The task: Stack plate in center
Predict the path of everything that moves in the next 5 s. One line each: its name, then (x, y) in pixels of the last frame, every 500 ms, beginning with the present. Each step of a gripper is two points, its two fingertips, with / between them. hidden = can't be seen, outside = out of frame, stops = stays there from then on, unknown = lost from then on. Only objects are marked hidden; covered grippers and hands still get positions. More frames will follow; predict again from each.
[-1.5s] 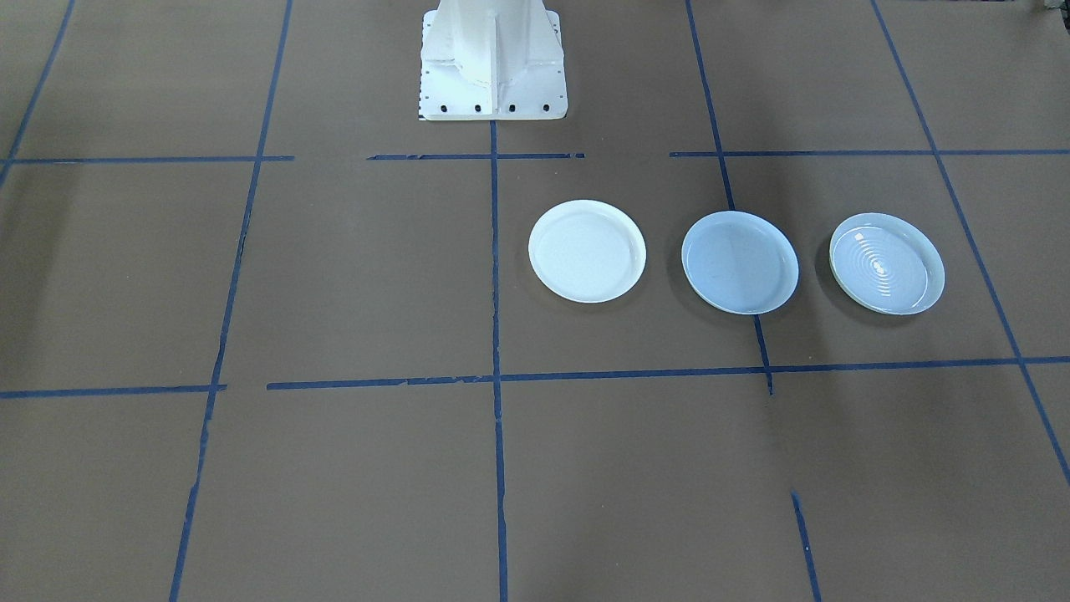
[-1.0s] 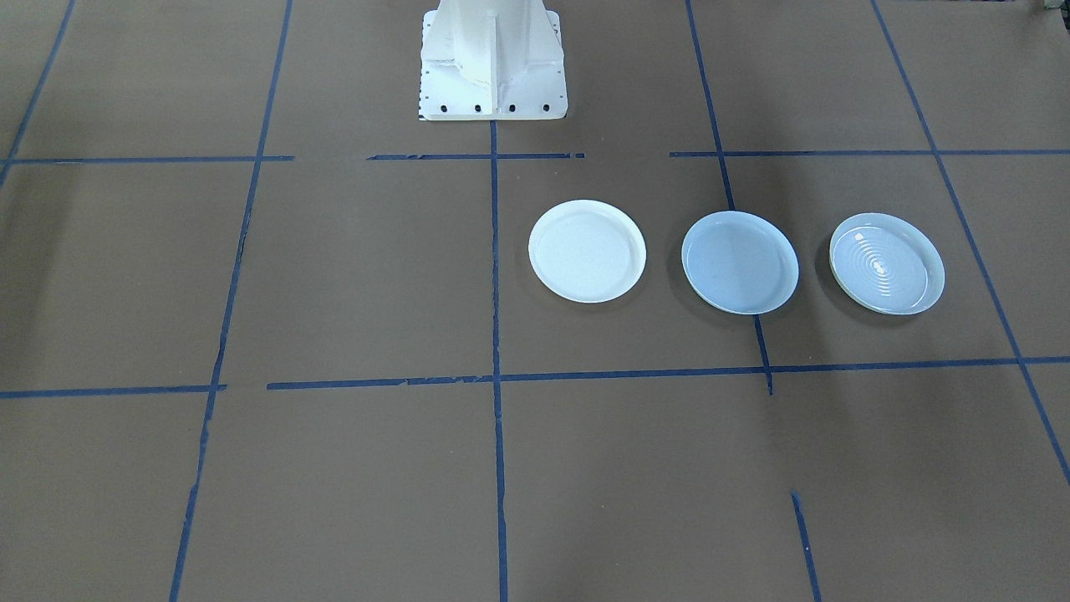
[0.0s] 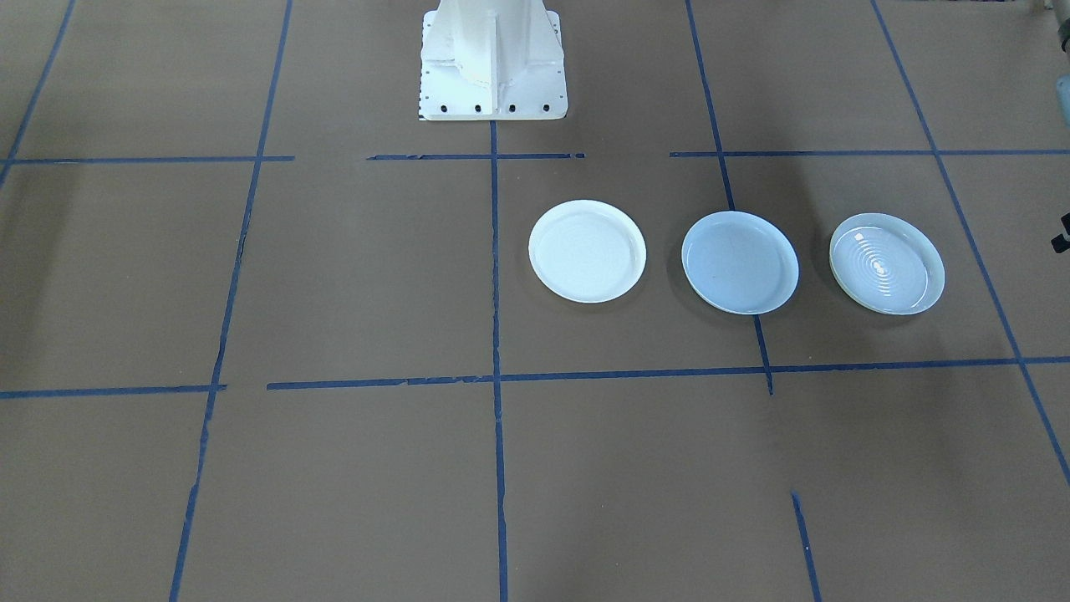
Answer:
light blue plate: (886, 263) (886, 263) (886, 263) (885, 263) (882, 262) (870, 257) (845, 255) (789, 259) (741, 263) stops
black robot gripper: (1052, 241)/(1057, 251) (995, 242)/(995, 258) (938, 244)/(933, 265) (928, 251)/(925, 265) (926, 256)/(926, 263) (916, 247)/(918, 255) (892, 240)/(895, 249) (834, 236)/(833, 249) (770, 231)/(767, 248) (674, 224)/(674, 239) (624, 224)/(624, 241)

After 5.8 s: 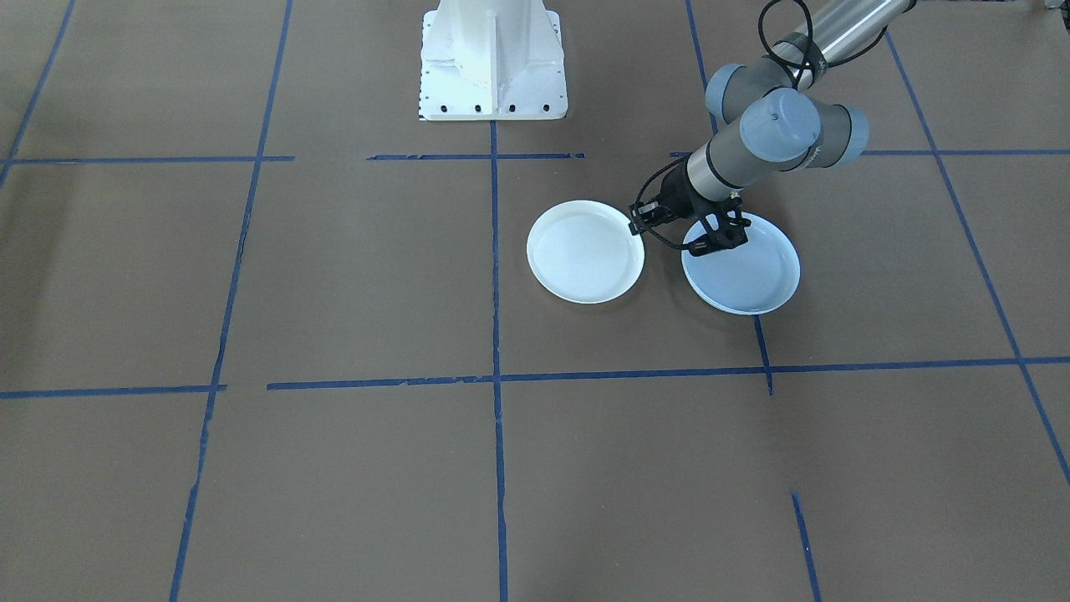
white plate: (585, 251) (598, 234) (618, 220) (703, 235) (746, 247) (742, 257) stops
black robot gripper: (630, 224)/(632, 232) (647, 210)/(650, 218) (670, 199)/(674, 207) (754, 216)/(758, 225) (803, 228)/(807, 237) (812, 232)/(815, 242) outside outside outside outside outside

